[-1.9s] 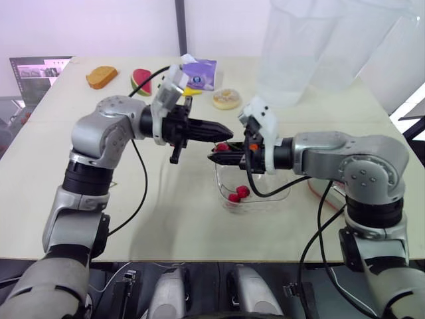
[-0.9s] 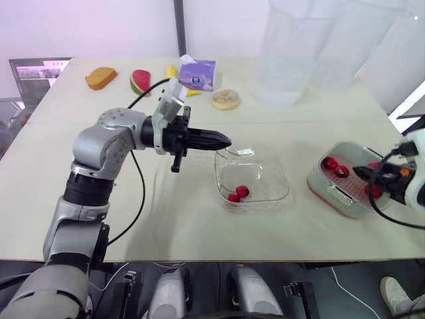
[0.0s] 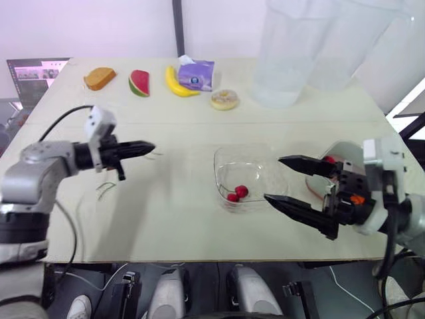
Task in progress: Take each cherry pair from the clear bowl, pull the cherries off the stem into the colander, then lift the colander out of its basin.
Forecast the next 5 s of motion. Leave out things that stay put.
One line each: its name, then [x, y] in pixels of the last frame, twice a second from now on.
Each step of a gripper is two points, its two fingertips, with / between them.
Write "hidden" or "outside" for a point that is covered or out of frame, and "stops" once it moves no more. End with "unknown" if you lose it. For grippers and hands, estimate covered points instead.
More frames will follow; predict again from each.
red cherry: [242, 191] [242, 191] [242, 191] [242, 191] [242, 191] [243, 191] [243, 190] [244, 189] [251, 166] [258, 143] [256, 145]
red cherry: [234, 198] [234, 198] [234, 198] [234, 198] [234, 198] [235, 198] [236, 198] [236, 198] [237, 172] [238, 146] [237, 149]
green cherry stem: [150, 153] [108, 187] [105, 189] [105, 189] [105, 189] [105, 189] [105, 189] [105, 189] [105, 189] [105, 189] hidden
green cherry stem: [226, 189] [226, 189] [226, 189] [226, 189] [226, 189] [226, 189] [226, 189] [226, 189] [233, 159] [240, 130] [238, 133]
left gripper: [155, 145]/[155, 148] [108, 161]/[118, 171] [133, 124]/[142, 152] [177, 163]/[175, 199] [199, 163]/[195, 199] [199, 163]/[196, 198] [200, 162]/[197, 197] [201, 161]/[198, 197] [212, 139]/[213, 167] [223, 116]/[228, 138] [231, 121]/[233, 137]
right gripper: [278, 159]/[264, 195] [288, 148]/[273, 179] [305, 154]/[288, 181] [326, 171]/[305, 195] [260, 164]/[256, 194] [255, 170]/[252, 194] [249, 177]/[249, 194] [244, 183]/[245, 194] [252, 160]/[249, 172] [259, 137]/[253, 150] [258, 139]/[251, 151]

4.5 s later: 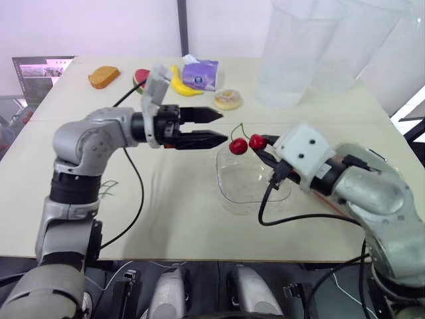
red cherry: [258, 143] [256, 145] [254, 147] [248, 150] [228, 156] [228, 150] [227, 153] [243, 158] [297, 153] [375, 177] hidden
red cherry: [238, 146] [237, 149] [236, 152] [230, 155] [210, 157] [210, 153] [209, 155] [212, 156] [211, 150] [213, 152] [215, 151]
green cherry stem: [240, 130] [238, 133] [236, 136] [231, 139] [212, 141] [212, 137] [212, 139] [216, 141] [216, 137] [218, 138] [220, 138]
left gripper: [223, 116]/[228, 138] [231, 121]/[233, 137] [238, 127]/[239, 135] [240, 132]/[240, 135] [224, 136]/[223, 140] [223, 132]/[222, 135] [223, 134]/[223, 137] [226, 135]/[225, 138] [223, 128]/[223, 131] [225, 130]/[224, 133] [228, 131]/[227, 134]
right gripper: [259, 137]/[253, 150] [258, 139]/[251, 151] [256, 140]/[250, 152] [255, 141]/[247, 158] [252, 141]/[235, 173] [233, 143]/[221, 167] [227, 146]/[220, 158] [243, 152]/[235, 162] [297, 148]/[290, 157] [360, 171]/[351, 175] [310, 161]/[301, 168]

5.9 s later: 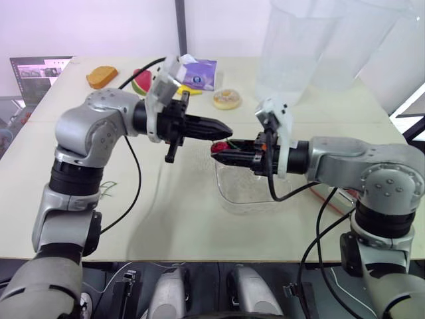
red cherry: hidden hidden hidden [352, 172] hidden hidden hidden [362, 175] stops
red cherry: [220, 149] [225, 167] [291, 176] [340, 180] hidden hidden hidden hidden hidden hidden hidden
green cherry stem: [225, 138] [225, 138] [225, 140] [220, 144] [208, 153] [184, 163] [143, 175] [109, 185] stops
left gripper: [232, 132]/[232, 135] [233, 129]/[232, 133] [233, 131]/[232, 134] [228, 136]/[227, 139] [214, 144]/[214, 148] [190, 149]/[192, 155] [149, 146]/[158, 161] [122, 146]/[135, 169] [153, 154]/[158, 184] [183, 161]/[181, 199] [193, 168]/[189, 206]
right gripper: [219, 143]/[211, 156] [225, 162]/[217, 172] [293, 170]/[287, 180] [334, 171]/[326, 185] [308, 165]/[295, 191] [291, 161]/[276, 195] [288, 161]/[274, 195] [292, 163]/[278, 196] [325, 175]/[302, 198] [358, 186]/[327, 200] [351, 192]/[325, 209]

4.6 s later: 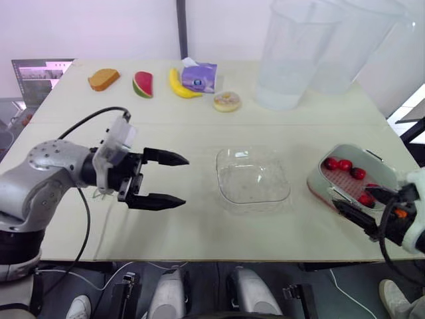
red cherry: [373, 190] hidden hidden hidden hidden hidden hidden hidden hidden [298, 136] [298, 138]
red cherry: [358, 173] [359, 174] hidden hidden [369, 175] [373, 173] [367, 163] [317, 130] [292, 129] stops
red cherry: [331, 163] [333, 165] [334, 165] [340, 167] [344, 168] [347, 166] [341, 157] [295, 128] [274, 128] [275, 133] [274, 134]
red cherry: [345, 165] [347, 166] [347, 167] [353, 167] [358, 167] [361, 165] [355, 157] [308, 129] [285, 130] [287, 134] [287, 134]
grey-green colander: [353, 178] [355, 181] [355, 181] [357, 178] [359, 175] [361, 173] [354, 163] [304, 126] [282, 124] [283, 130] [283, 131]
left gripper: [189, 163]/[186, 202] [194, 169]/[189, 207] [193, 169]/[190, 207] [194, 169]/[191, 207] [196, 169]/[192, 207] [197, 165]/[195, 202] [195, 151]/[200, 184] [189, 138]/[201, 165] [187, 133]/[203, 159] [189, 135]/[205, 160] [181, 145]/[194, 173]
right gripper: [365, 189]/[332, 200] [347, 193]/[323, 211] [339, 191]/[331, 198] [342, 189]/[335, 195] [344, 187]/[338, 192] [347, 185]/[341, 191] [341, 176]/[336, 181] [296, 142]/[292, 148] [276, 138]/[271, 144] [280, 127]/[270, 146] [293, 149]/[278, 170]

